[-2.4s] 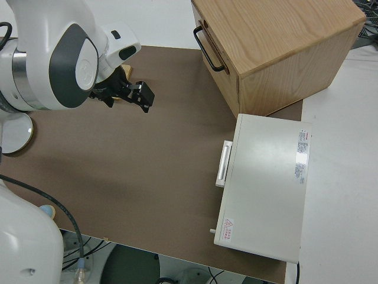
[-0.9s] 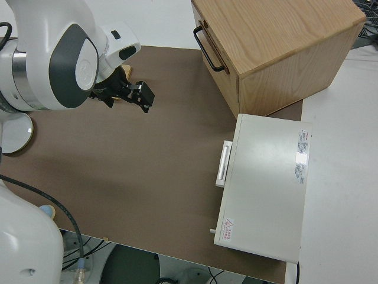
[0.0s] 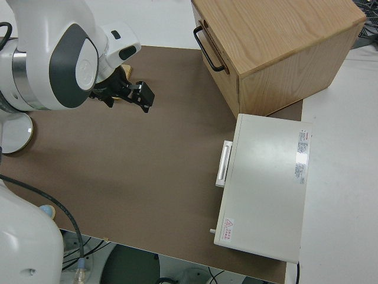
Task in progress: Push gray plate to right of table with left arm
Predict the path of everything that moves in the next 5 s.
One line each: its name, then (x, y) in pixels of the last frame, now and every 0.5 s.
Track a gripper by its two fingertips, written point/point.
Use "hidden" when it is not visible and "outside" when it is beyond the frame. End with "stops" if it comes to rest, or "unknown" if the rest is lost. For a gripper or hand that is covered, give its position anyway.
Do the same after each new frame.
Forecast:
gray plate: (12, 133) (12, 133) (12, 133) (12, 133) (12, 133) (13, 133) (13, 133) (13, 133) (15, 134) (18, 135) (28, 138)
left gripper: outside outside outside outside outside outside outside outside outside (3, 138)/(2, 141) (12, 141)/(10, 143)

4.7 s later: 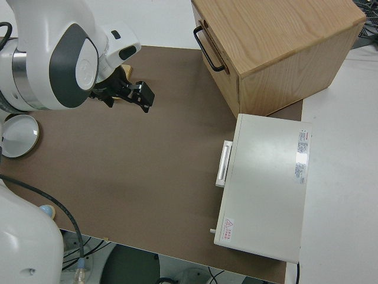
gray plate: (19, 136) (35, 140) (52, 144) (70, 148) (75, 150) (88, 154) (99, 155) (108, 154) (113, 153) stops
left gripper: (3, 138)/(2, 141) (20, 143)/(18, 145) (36, 147)/(35, 150) (53, 153)/(51, 156) (58, 156)/(56, 158) (70, 161)/(68, 163) (80, 163)/(78, 165) (90, 163)/(88, 166) (97, 163)/(92, 166) (99, 162)/(92, 167) outside

